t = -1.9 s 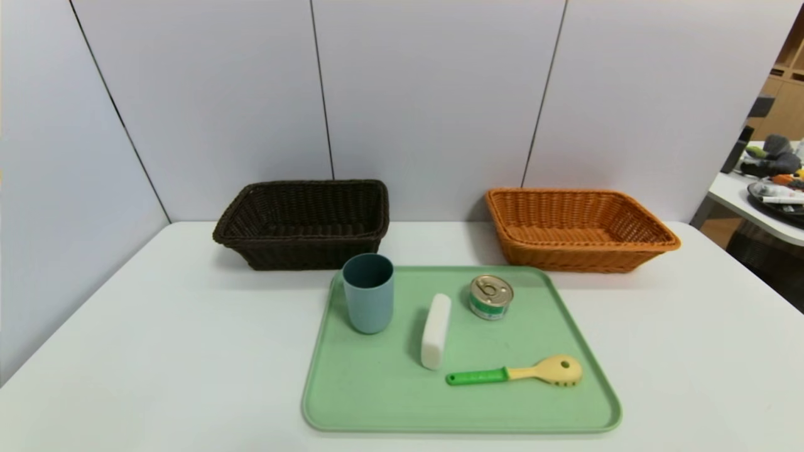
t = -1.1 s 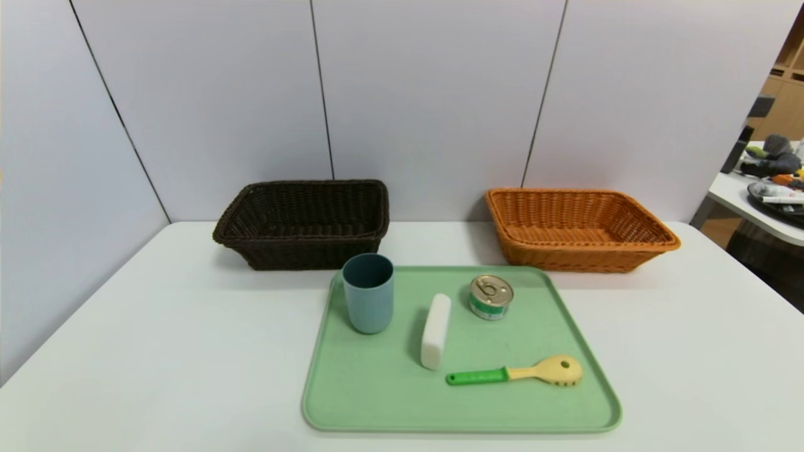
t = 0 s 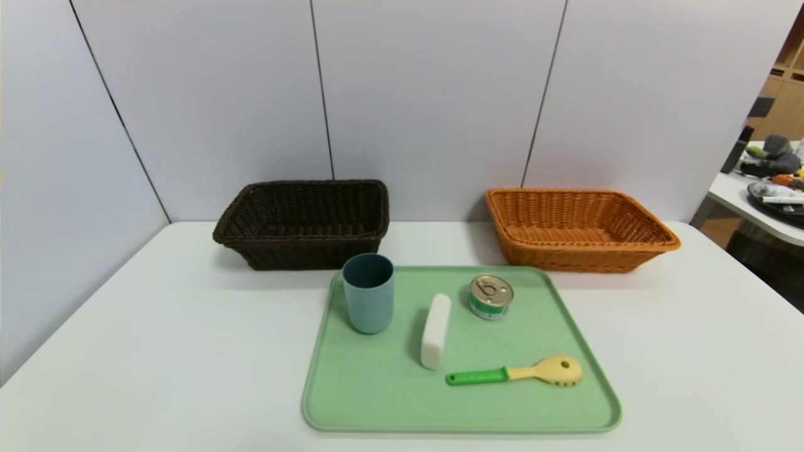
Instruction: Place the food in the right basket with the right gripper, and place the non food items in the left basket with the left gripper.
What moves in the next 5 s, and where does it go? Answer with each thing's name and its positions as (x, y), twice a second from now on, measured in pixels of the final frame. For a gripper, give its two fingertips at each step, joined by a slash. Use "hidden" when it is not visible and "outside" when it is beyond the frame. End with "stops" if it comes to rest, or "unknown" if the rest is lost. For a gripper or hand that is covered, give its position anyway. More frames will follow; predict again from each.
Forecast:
robot's left gripper: outside outside outside outside/(52, 285) (33, 274)/(116, 283) (64, 281)/(142, 293) (82, 279)/(158, 294) (87, 281)/(163, 298) (125, 280)/(195, 300) (183, 291)/(245, 318) (190, 301)/(251, 331)
robot's right gripper: outside outside outside outside (784, 298)/outside (714, 294)/(782, 253) (681, 304)/(741, 260) (636, 316)/(688, 265) (570, 308)/(618, 258) (535, 331)/(577, 275) (533, 377)/(560, 302)

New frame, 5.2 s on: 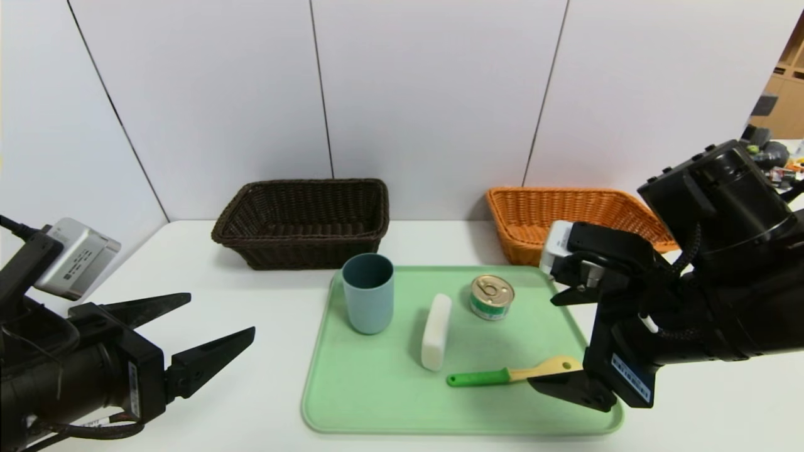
robot's right gripper: (537, 382)/(558, 305) (546, 390)/(554, 310) (544, 378)/(545, 302) (549, 403)/(542, 325) (547, 425)/(536, 343) (551, 435)/(539, 353) (542, 414)/(535, 339) (529, 405)/(524, 335) (526, 397)/(523, 347) (524, 372)/(524, 370) (529, 380)/(529, 378)

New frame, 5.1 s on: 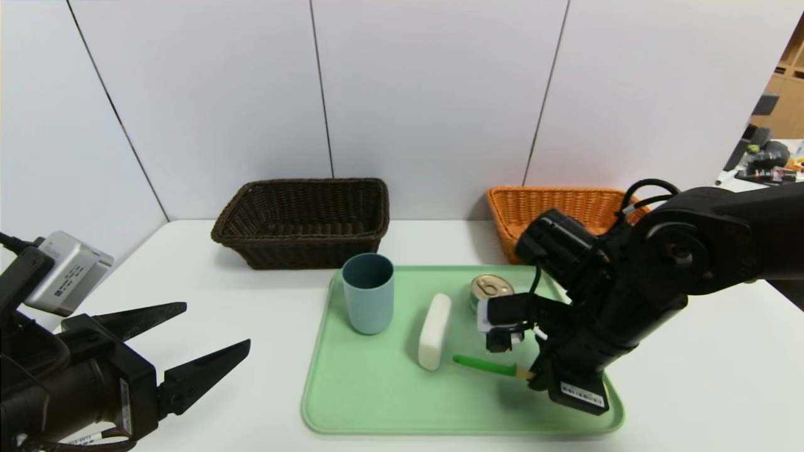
green-handled yellow pasta spoon: (528, 374) (548, 343) (560, 289) (497, 208) (434, 158) (398, 125) (371, 119) (350, 126) (357, 156) (349, 159) (339, 165)
robot's left gripper: (185, 311)/(246, 343) (184, 310)/(245, 343) (184, 307)/(245, 339) (184, 309)/(245, 342) (184, 316)/(244, 349) (182, 321)/(243, 355) (178, 329)/(239, 364) (174, 336)/(235, 372) (177, 326)/(238, 361) stops
robot's right gripper: (536, 385)/(536, 382) (562, 370)/(562, 367) (565, 302)/(565, 299) (503, 220)/(504, 217) (435, 170)/(436, 167) (397, 137)/(398, 135) (371, 126)/(373, 125) (349, 135)/(351, 133) (361, 164)/(363, 163) (349, 166)/(351, 164) (338, 171)/(340, 170)

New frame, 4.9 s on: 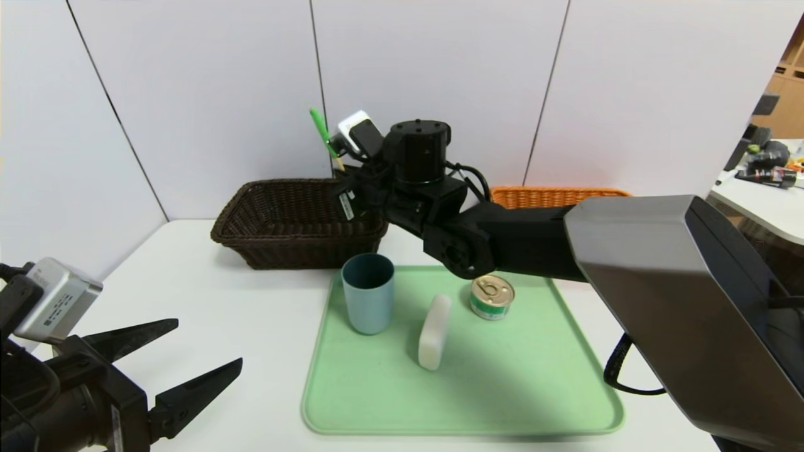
green-handled yellow pasta spoon: (339, 163) (338, 181) (350, 226) stops
robot's right gripper: (339, 170)/(341, 169) (333, 178)/(345, 169) (322, 183)/(357, 160) (325, 166)/(369, 135) (336, 157)/(384, 120) (363, 164)/(414, 117) (400, 173)/(452, 115) (453, 217)/(505, 156) (516, 258)/(570, 196) (544, 293)/(603, 235) (552, 320)/(612, 270)

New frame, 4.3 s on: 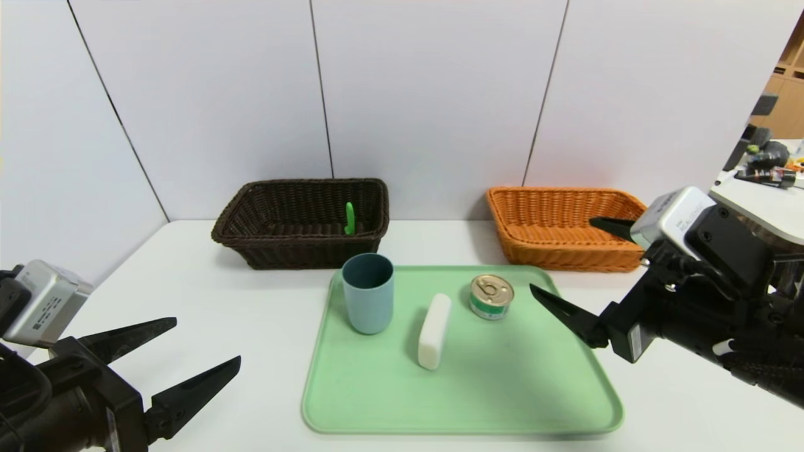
robot's left gripper: (176, 326)/(237, 360) (176, 328)/(237, 362) (179, 331)/(239, 365) (179, 335)/(239, 370) (178, 341)/(238, 376) (178, 343)/(238, 379) stops
robot's right gripper: (538, 289)/(595, 226) (552, 310)/(612, 259) (543, 333)/(601, 286) (517, 339)/(572, 297) (500, 333)/(552, 297) (491, 324)/(542, 292) (493, 324)/(541, 294) (485, 318)/(532, 290) (473, 304)/(519, 276) (470, 302)/(515, 275) (481, 296)/(507, 280)

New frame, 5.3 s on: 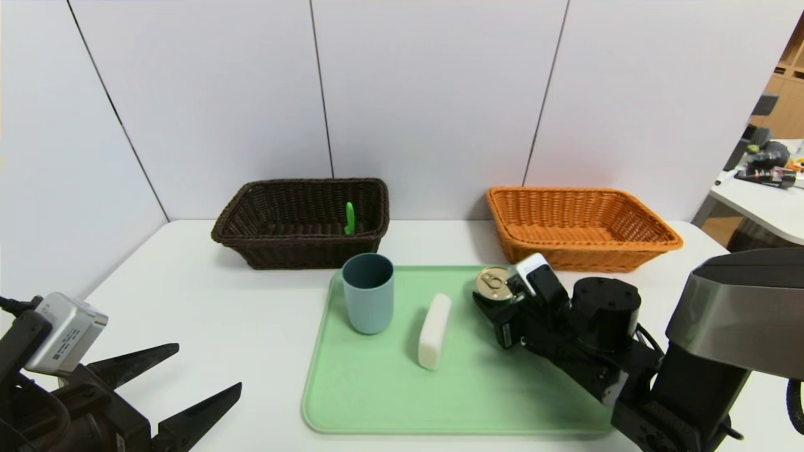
small tin can with green label: (496, 289) (498, 270) (501, 248) (508, 211) (532, 179) (567, 160) (592, 160) (596, 173) (592, 187) (590, 197) (578, 200)
robot's right gripper: (482, 296)/(507, 279) (482, 282)/(509, 264) (483, 258)/(511, 240) (488, 220)/(518, 201) (511, 189)/(541, 171) (547, 165)/(577, 149) (576, 173)/(605, 161) (577, 172)/(605, 167) (575, 194)/(604, 193) (572, 207)/(600, 206) (561, 209)/(587, 207)

